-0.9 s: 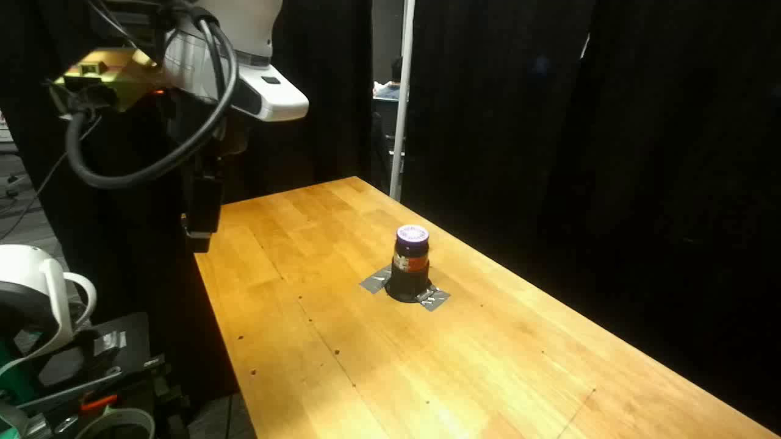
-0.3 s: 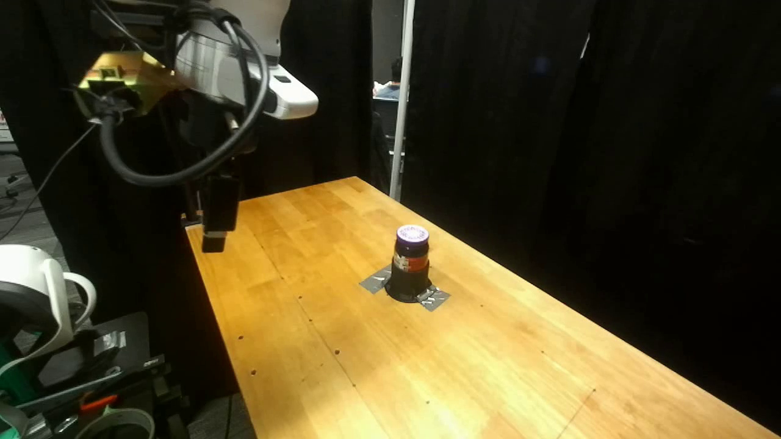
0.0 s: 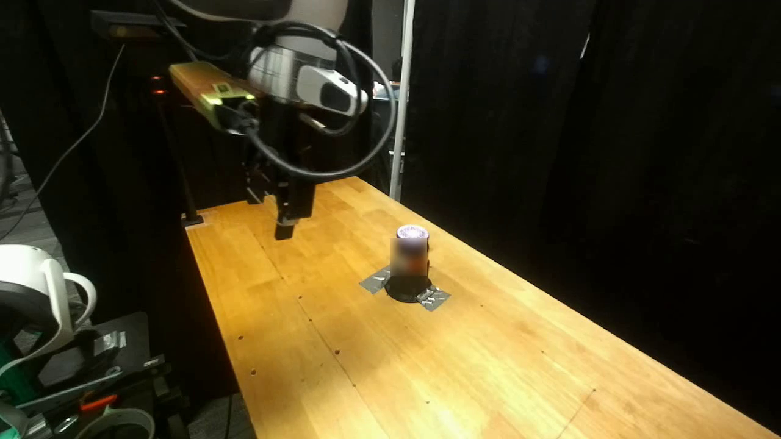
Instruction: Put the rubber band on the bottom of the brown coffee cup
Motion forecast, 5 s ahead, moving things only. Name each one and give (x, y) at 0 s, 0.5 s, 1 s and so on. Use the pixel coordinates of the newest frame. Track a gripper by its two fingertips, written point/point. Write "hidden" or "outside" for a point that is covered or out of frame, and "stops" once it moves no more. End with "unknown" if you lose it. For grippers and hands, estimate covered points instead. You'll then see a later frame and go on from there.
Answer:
rubber band: (270, 215) (367, 206) (416, 211) (416, 220) (415, 229) (412, 236) (401, 238) (394, 245) (397, 254) (403, 256) (407, 256)
gripper: (285, 237)/(258, 205) (384, 226)/(350, 203) (435, 227)/(401, 208) (441, 237)/(408, 219) (432, 246)/(400, 226) (430, 254)/(397, 235) (412, 260)/(377, 241) (408, 263)/(372, 245) (408, 272)/(373, 258) (393, 267)/(379, 263) (386, 263)/(382, 262)

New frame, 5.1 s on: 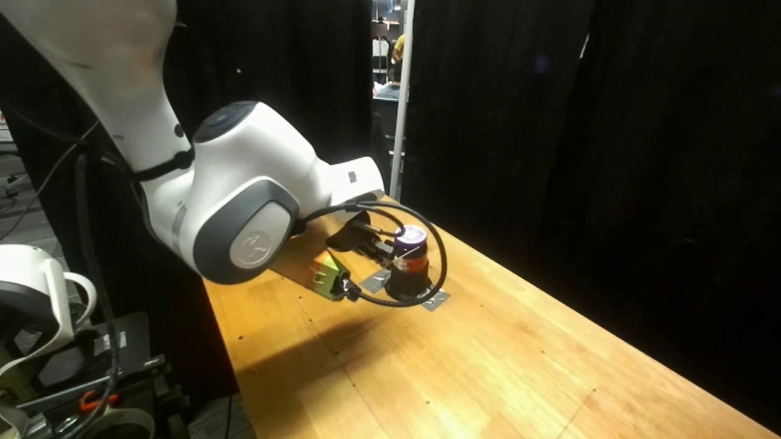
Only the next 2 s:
gripper: (388, 263)/(383, 261) (367, 250)/(363, 249) (387, 224)/(383, 223) (404, 230)/(384, 227) (413, 274)/(374, 266)

